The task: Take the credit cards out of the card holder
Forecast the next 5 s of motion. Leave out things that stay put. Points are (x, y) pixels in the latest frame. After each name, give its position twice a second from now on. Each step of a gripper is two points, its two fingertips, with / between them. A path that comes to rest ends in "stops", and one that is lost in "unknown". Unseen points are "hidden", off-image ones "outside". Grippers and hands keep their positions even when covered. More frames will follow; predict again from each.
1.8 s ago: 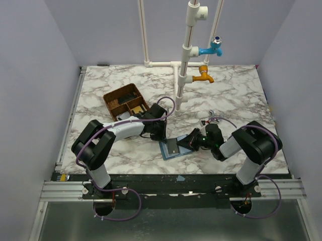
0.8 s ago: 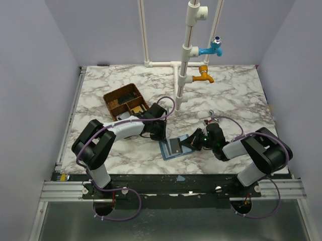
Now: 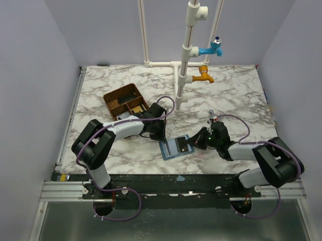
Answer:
black credit card: (183, 144) (183, 143) (184, 141) (181, 136) (178, 133) (177, 131) (176, 130) (162, 117) (139, 99) (128, 95) (127, 97)
robot's left gripper: (165, 141)/(165, 141) (162, 142)/(162, 142) (161, 135)/(169, 135) (164, 136)/(174, 135) (170, 135)/(178, 132) (177, 130)/(177, 130) (176, 130)/(176, 130) (165, 122)/(165, 122) (136, 91)/(136, 91) (123, 88)/(123, 88) (120, 93)/(125, 82)
robot's right gripper: (187, 141)/(187, 141) (189, 141)/(189, 141) (188, 136)/(188, 136) (186, 132)/(186, 132) (183, 128)/(183, 128) (182, 127)/(182, 127) (182, 122)/(186, 130) (183, 119)/(188, 127) (182, 120)/(189, 128) (183, 121)/(190, 128) (185, 124)/(193, 130)

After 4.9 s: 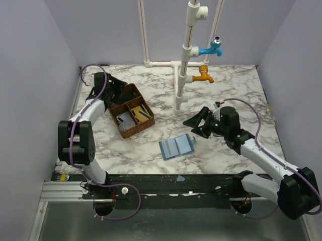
robot's left gripper: (121, 93)/(125, 83) (125, 97)/(133, 86) (134, 116)/(145, 109) (134, 126)/(145, 120) (135, 127)/(146, 121) (140, 131)/(150, 127) (155, 140)/(156, 139) (164, 145)/(164, 145) (164, 148)/(164, 148) (164, 145)/(164, 145) (165, 145)/(165, 145)
robot's right gripper: (184, 123)/(192, 130) (176, 129)/(188, 132) (170, 142)/(180, 141) (169, 146)/(177, 144) (170, 147)/(175, 146) (173, 148)/(173, 148) (175, 149)/(175, 149) (174, 149)/(174, 149) (175, 150)/(175, 150) (176, 149)/(176, 149) (177, 150)/(177, 150)

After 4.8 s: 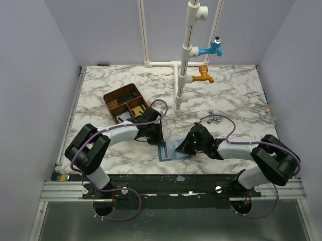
robot's left gripper: (164, 145)/(164, 145) (166, 145)/(166, 145) (168, 146)/(168, 146) (170, 147)/(170, 147) (175, 145)/(175, 145) (180, 147)/(180, 147) (181, 143)/(181, 143) (166, 144)/(166, 144) (165, 146)/(165, 146) stops
robot's right gripper: (177, 150)/(177, 150) (177, 150)/(177, 150) (177, 150)/(177, 150) (177, 149)/(179, 150) (181, 140)/(189, 143) (189, 137)/(198, 142) (186, 139)/(196, 143) (179, 139)/(188, 142) (173, 142)/(180, 144) (173, 144)/(179, 145) (174, 147)/(178, 149)

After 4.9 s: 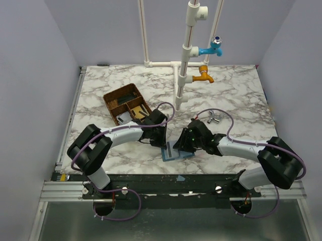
silver card with black stripe: (172, 149) (172, 149) (172, 149) (172, 149) (174, 149) (177, 148) (180, 148) (183, 148) (185, 148) (187, 146) (185, 141)
robot's left gripper: (166, 148)/(166, 148) (166, 148)/(166, 148) (167, 147)/(167, 147) (167, 146)/(167, 146) (166, 146)/(166, 146) (166, 146)/(166, 146) (166, 146)/(166, 146) (166, 145)/(166, 145) (165, 146)/(165, 146) (164, 144)/(164, 144) (161, 136)/(171, 135)
robot's right gripper: (174, 147)/(179, 148) (177, 148)/(179, 149) (177, 149)/(177, 150) (177, 150)/(177, 150) (179, 149)/(179, 149) (182, 148)/(182, 148) (186, 148)/(186, 148) (189, 148)/(189, 148) (191, 148)/(191, 148) (190, 145)/(190, 145) (188, 140)/(188, 140)

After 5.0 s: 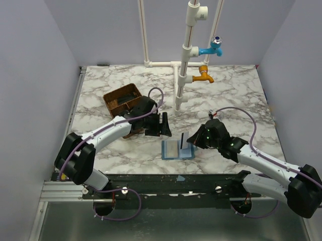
silver card with black stripe: (185, 141) (177, 133) (170, 129) (169, 128) (163, 124) (156, 119) (138, 118) (126, 121) stops
robot's left gripper: (161, 136)/(171, 135) (164, 135)/(173, 132) (168, 132)/(172, 129) (170, 130)/(170, 130) (168, 127)/(168, 127) (158, 121)/(158, 121) (136, 113)/(136, 113) (125, 117)/(125, 117) (118, 121)/(130, 115) (118, 117)/(133, 110) (128, 122)/(144, 117)
robot's right gripper: (188, 140)/(188, 140) (181, 132)/(181, 132) (174, 128)/(174, 128) (171, 126)/(178, 132) (175, 121)/(186, 126) (180, 119)/(193, 125) (181, 122)/(194, 127) (182, 121)/(195, 126) (182, 121)/(196, 126) (180, 124)/(195, 128) (169, 132)/(184, 134)

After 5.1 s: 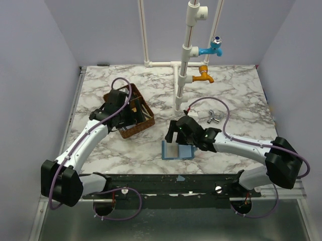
robot's left gripper: (129, 124)/(145, 119) (136, 130)/(151, 127) (136, 130)/(152, 127) (136, 130)/(152, 127) (138, 131)/(153, 128) (147, 135)/(156, 134) (160, 142)/(160, 142) (167, 143)/(167, 143) (168, 146)/(168, 146) (171, 146)/(171, 146) (175, 145)/(175, 145)
robot's right gripper: (167, 137)/(182, 138) (168, 146)/(180, 148) (169, 146)/(178, 147) (170, 147)/(177, 148) (174, 147)/(175, 147) (178, 148)/(178, 148) (178, 149)/(178, 149) (178, 149)/(178, 149) (178, 149)/(178, 149) (176, 146)/(179, 147) (178, 140)/(188, 143)

